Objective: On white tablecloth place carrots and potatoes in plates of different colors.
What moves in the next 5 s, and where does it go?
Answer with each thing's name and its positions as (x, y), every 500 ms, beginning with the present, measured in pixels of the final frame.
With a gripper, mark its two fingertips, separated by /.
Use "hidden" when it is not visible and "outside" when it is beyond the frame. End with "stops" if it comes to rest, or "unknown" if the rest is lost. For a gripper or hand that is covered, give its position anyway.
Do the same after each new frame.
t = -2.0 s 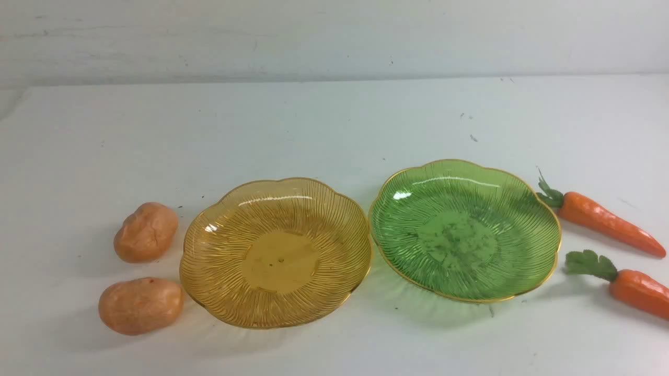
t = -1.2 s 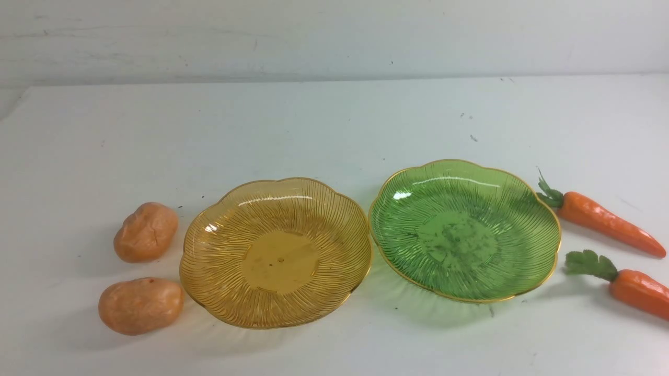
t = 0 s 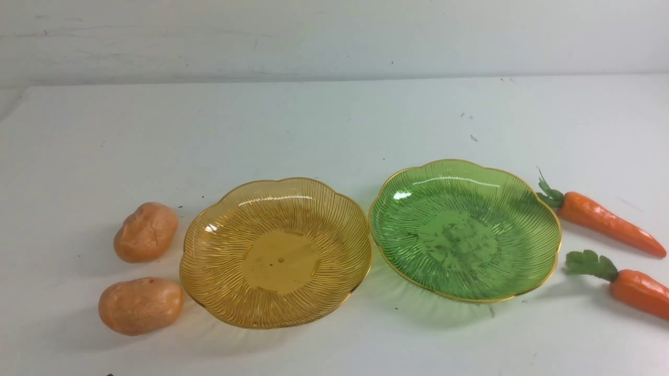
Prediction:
oblong brown potato: (141, 305) (141, 305) (141, 305) (141, 305) (141, 305) (141, 304) (125, 288) (189, 225) (247, 235) (255, 250) (243, 243)
robot's left gripper: outside (90, 317)/(90, 317) (69, 354)/(70, 355) (115, 275)/(148, 302) (132, 270)/(162, 307) (139, 280)/(167, 315) (131, 301)/(152, 322) (214, 195)/(244, 197) (238, 232)/(276, 236) (217, 203)/(255, 209) (111, 209)/(111, 209)

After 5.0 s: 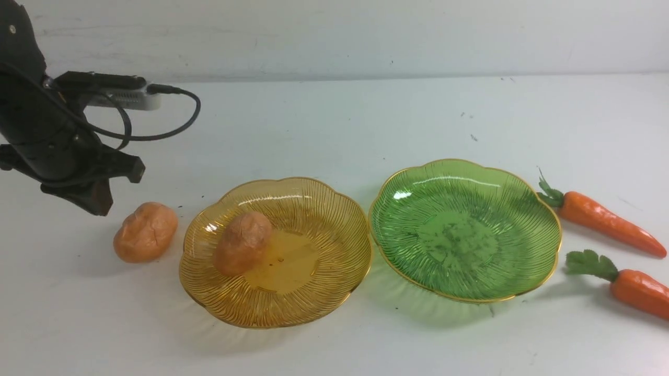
round wrinkled potato: (145, 232) (140, 215) (134, 198) (149, 191) (245, 223) (301, 243) stops
thick carrot with green leaves: (636, 288) (636, 288) (636, 288) (636, 288) (636, 288) (636, 288) (636, 288) (636, 288) (637, 291) (624, 288) (523, 244)
robot's left gripper: (111, 209)/(111, 209) (117, 208)/(152, 211) (135, 231)/(175, 232) (137, 151)/(167, 149) (288, 185)/(318, 191) (288, 203)/(331, 220) (267, 171)/(270, 172) (211, 212)/(211, 212) (217, 242)/(217, 242) stops
robot's right gripper: outside outside outside outside outside outside (665, 372)/outside (640, 329)/outside (626, 311)/(657, 289) outside (460, 205)/(482, 199)

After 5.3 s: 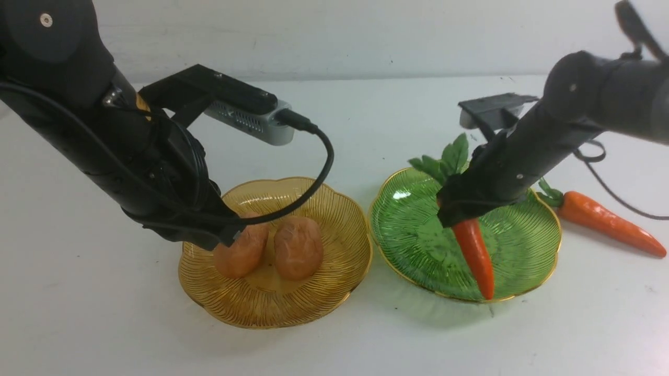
thick carrot with green leaves: (463, 217) (456, 231) (454, 237) stops
slim carrot with green leaves: (601, 218) (601, 218) (601, 218) (601, 220) (570, 219) (518, 218) (474, 221) stops
robot's left gripper: (217, 243)/(217, 243) (217, 242)/(217, 242) (217, 242)/(217, 242) (217, 242)/(217, 242) (208, 240)/(208, 240) (204, 239)/(204, 239) (204, 238)/(204, 239) (197, 236)/(197, 236) (197, 236)/(197, 236) (201, 237)/(201, 237) (207, 240)/(207, 240)
robot's right gripper: (438, 228)/(474, 212) (612, 171)/(614, 170) (593, 221)/(624, 212) (572, 239)/(598, 229) (590, 162)/(614, 160) (473, 189)/(495, 186) (457, 204)/(504, 197) (494, 125)/(514, 124) outside outside outside

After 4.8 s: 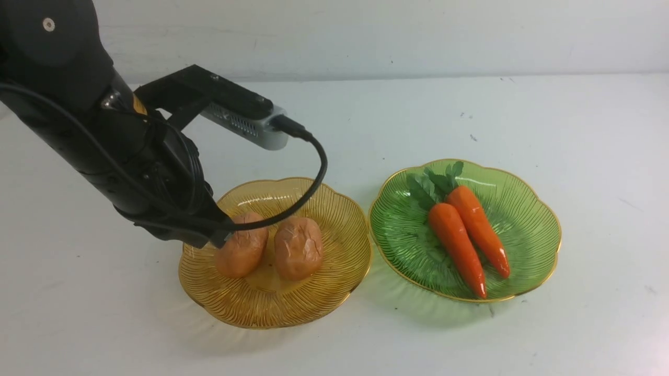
robot's left gripper: (207, 240)/(207, 240) (207, 240)/(207, 240) (207, 239)/(207, 239) (159, 225)/(159, 225) (131, 286)/(131, 286) (111, 264)/(111, 264) (54, 367)/(55, 367) outside stops

